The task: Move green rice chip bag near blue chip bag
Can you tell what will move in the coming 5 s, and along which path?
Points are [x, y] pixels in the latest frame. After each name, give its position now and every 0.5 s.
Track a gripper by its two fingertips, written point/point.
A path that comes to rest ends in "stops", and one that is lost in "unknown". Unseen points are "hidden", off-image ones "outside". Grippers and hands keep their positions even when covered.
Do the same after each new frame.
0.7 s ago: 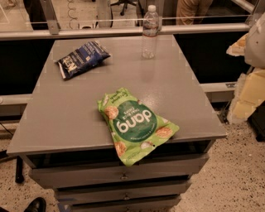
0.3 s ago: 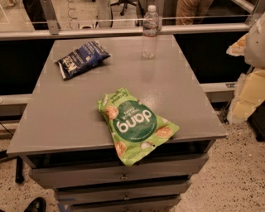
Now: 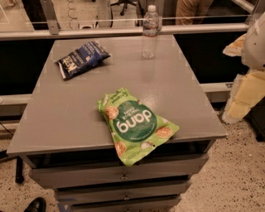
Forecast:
green rice chip bag: [134, 125] [134, 125] [134, 125] [134, 125] [134, 125] [131, 127] [129, 129] [126, 129] [135, 118] [144, 107] [139, 103]
robot gripper: [227, 121]/[224, 52] [200, 121]/[207, 59] [176, 124]/[190, 68] [154, 127]/[174, 78] [131, 131]/[157, 89] [124, 130]/[146, 99] [117, 130]/[134, 109] [114, 128]/[124, 116] [123, 114]/[130, 107] [132, 102]/[139, 96] [127, 98]/[134, 92]

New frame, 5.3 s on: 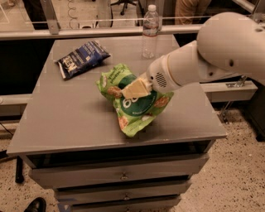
green rice chip bag: [134, 99] [122, 84] [117, 72] [116, 64] [116, 62] [117, 59] [118, 58] [117, 57] [115, 57] stops
blue chip bag: [82, 60] [82, 60] [81, 60] [80, 59] [80, 57] [79, 56] stops
robot gripper: [122, 94]/[129, 88] [111, 79]/[118, 74] [108, 68]/[114, 63] [107, 60]/[113, 56] [105, 59]/[112, 54] [103, 58]/[110, 52] [96, 62]/[116, 45] [94, 67]/[116, 45] [99, 72]/[123, 47] [124, 78]/[150, 53] [151, 82]/[177, 56]

